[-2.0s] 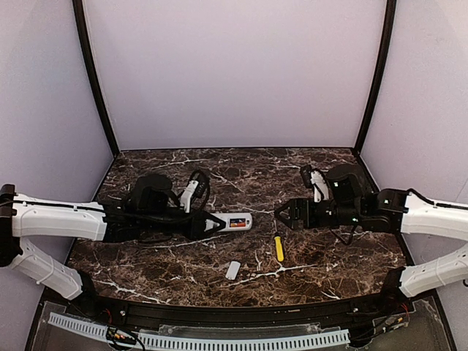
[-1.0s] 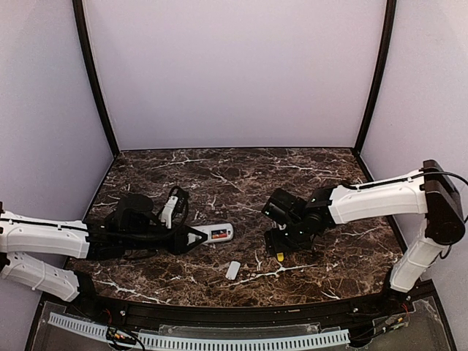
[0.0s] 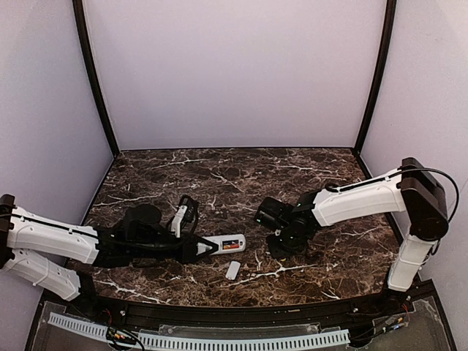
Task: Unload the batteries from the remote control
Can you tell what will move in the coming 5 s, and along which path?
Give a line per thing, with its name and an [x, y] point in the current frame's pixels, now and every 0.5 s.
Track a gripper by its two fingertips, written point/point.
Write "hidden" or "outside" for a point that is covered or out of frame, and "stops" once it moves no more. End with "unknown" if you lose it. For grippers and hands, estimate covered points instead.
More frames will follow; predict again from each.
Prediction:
white remote control: [221, 244] [248, 254] [267, 261] stops
yellow-handled screwdriver: [279, 242] hidden hidden [310, 211] [305, 210] [295, 205] [279, 201] [261, 210] [251, 213] stops
purple battery: [230, 242] [259, 251] [279, 258] stops
robot's left gripper: [214, 247]/[218, 248] [245, 256]/[249, 257] [266, 262]/[273, 261] [257, 264]/[275, 264] [246, 252]/[269, 259] [233, 222]/[256, 231] [242, 198]/[258, 201] [232, 188]/[242, 187] [234, 195]/[240, 194] [237, 203]/[242, 202] [240, 204]/[243, 204]
robot's right gripper: [277, 253]/[285, 251] [299, 230]/[304, 229] [315, 227]/[320, 226] [313, 226]/[318, 226] [309, 223]/[313, 223] [299, 220]/[303, 219] [284, 215]/[287, 212] [271, 227]/[274, 222] [264, 229]/[267, 224] stops

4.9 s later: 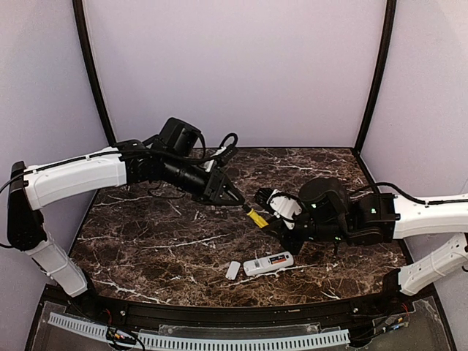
yellow-handled screwdriver: [250, 212] [250, 212] [248, 200] [250, 170] [260, 162] [261, 162] [260, 160] [259, 159] [258, 159] [258, 161] [261, 164]
robot's left gripper: [240, 204]/[243, 203] [243, 204]/[243, 204] [237, 196]/[238, 196] [239, 160]/[240, 160] [246, 156]/[247, 156] [243, 152]/[243, 152] [240, 152]/[240, 151] [240, 152]/[240, 152] [239, 152]/[239, 152] [239, 152]/[239, 152] [239, 156]/[239, 156]
robot's right gripper: [263, 228]/[266, 224] [263, 230]/[267, 223] [255, 223]/[279, 200] [260, 177]/[282, 171] [274, 170]/[283, 167] [277, 163]/[279, 159] [270, 168]/[271, 166] [267, 163]/[267, 162] stops

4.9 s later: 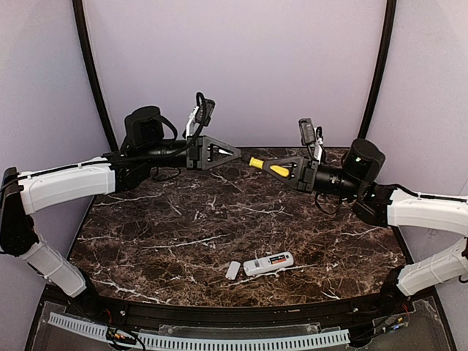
white remote control: [268, 263] [268, 263] [268, 263] [268, 263] [268, 263] [268, 263] [271, 263] [283, 269] [289, 272] stops
yellow-handled screwdriver: [257, 163] [273, 166] [286, 178] [300, 190] [303, 193] [305, 193] [308, 195] [316, 196] stops
purple battery: [278, 257] [278, 257] [278, 257] [278, 257] [278, 257] [278, 257] [279, 257] [291, 264] [297, 268] stops
robot's left gripper: [239, 154]/[239, 154] [236, 164]/[241, 169] [244, 190]/[255, 216] [255, 230]/[262, 258] [254, 245]/[260, 270] [257, 254]/[263, 276] [260, 257]/[265, 272] [274, 265]/[278, 279] [281, 263]/[288, 285] [281, 264]/[286, 286] [283, 266]/[286, 280]
robot's right gripper: [264, 165]/[264, 164] [279, 167]/[281, 168] [301, 179]/[303, 180] [305, 190]/[308, 191] [308, 193]/[311, 193] [309, 193]/[312, 194] [311, 196]/[314, 196] [321, 196]/[324, 196] stops

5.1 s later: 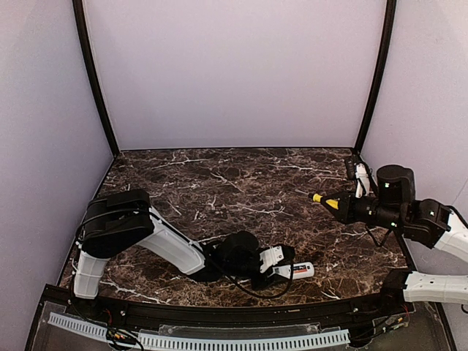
white remote control: [290, 271] [287, 271] [273, 239] [251, 213] [231, 192] [221, 193] [220, 194] [223, 197] [223, 198] stops
yellow-handled screwdriver: [318, 198] [319, 196] [318, 193] [317, 190] [301, 189] [283, 190] [276, 191] [269, 190] [266, 194] [266, 196] [265, 199]
purple battery: [298, 268] [296, 267] [281, 235] [259, 208] [237, 186] [227, 189] [227, 191] [230, 194] [231, 196] stops
robot's left gripper: [283, 266]/[287, 280] [281, 263]/[284, 278] [265, 232]/[271, 248] [242, 205]/[248, 221] [216, 185]/[223, 203] [210, 185]/[216, 204] [210, 188]/[215, 207] [212, 191]/[217, 209] [213, 192]/[218, 211] stops
robot's right gripper: [323, 198]/[326, 198] [323, 196]/[327, 196] [323, 194]/[327, 193] [322, 191]/[325, 190] [305, 189]/[308, 188] [286, 190]/[288, 189] [279, 191]/[282, 190] [273, 190]/[276, 189] [271, 195]/[275, 194] [271, 195]/[274, 194] [270, 200]/[274, 199]

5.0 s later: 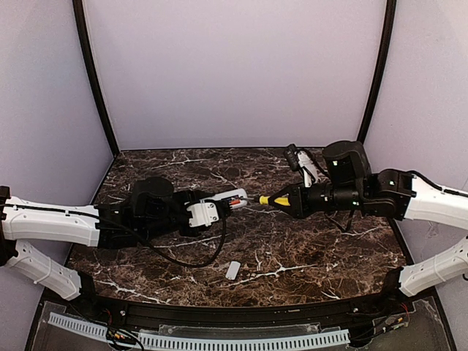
white remote control: [223, 201] [223, 201] [221, 204] [220, 212] [219, 222] [220, 226] [221, 226] [227, 227] [233, 226] [235, 224] [235, 222]
yellow-handled screwdriver: [265, 200] [263, 199] [261, 203] [259, 210] [258, 218] [259, 221] [260, 220] [256, 218] [251, 215] [251, 212] [255, 209]
purple battery: [231, 199] [231, 198] [229, 202] [228, 210] [228, 219] [229, 223] [230, 224] [234, 234] [247, 267] [261, 305] [263, 311]
robot's left gripper: [214, 195]/[218, 214] [214, 196]/[218, 214] [212, 199]/[216, 218] [212, 206]/[216, 224] [213, 215]/[215, 233] [214, 219]/[216, 237] [215, 218]/[217, 237] [216, 219]/[218, 237] [225, 216]/[227, 235] stops
robot's right gripper: [270, 200]/[273, 199] [267, 199]/[271, 198] [264, 204]/[267, 203] [262, 210]/[266, 209] [261, 218]/[264, 216] [262, 220]/[265, 218] [264, 219]/[267, 218] [265, 218]/[268, 216] [256, 211]/[257, 209] [256, 210]/[258, 208] [261, 207]/[263, 206]

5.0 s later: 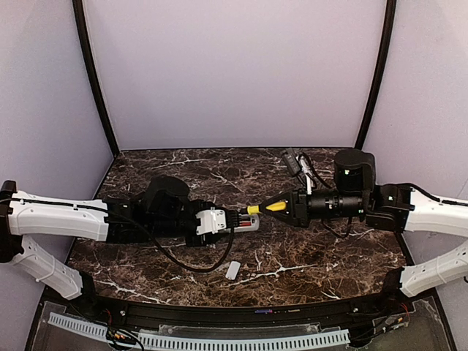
white remote control: [235, 222] [236, 221] [235, 224] [232, 225] [228, 225] [224, 226] [227, 232] [230, 238] [230, 243] [229, 250] [228, 255]
yellow-handled screwdriver: [255, 209] [261, 206] [262, 204] [265, 205] [266, 205] [263, 212] [261, 216] [263, 221] [263, 227] [260, 234] [259, 239]
robot's left gripper: [226, 215]/[228, 234] [227, 214]/[228, 233] [226, 215]/[227, 235] [224, 220]/[224, 239] [218, 215]/[219, 234] [216, 218]/[217, 236] [219, 222]/[219, 241] [222, 228]/[222, 247] [222, 233]/[222, 252] [222, 242]/[220, 260] [221, 246]/[219, 263]
robot's right gripper: [260, 207]/[262, 206] [266, 203]/[268, 201] [267, 202]/[269, 200] [267, 202]/[269, 199] [272, 202]/[273, 199] [266, 209]/[268, 206] [262, 213]/[264, 209] [267, 218]/[269, 214] [266, 224]/[267, 220] [261, 232]/[263, 229] [259, 237]/[261, 235]

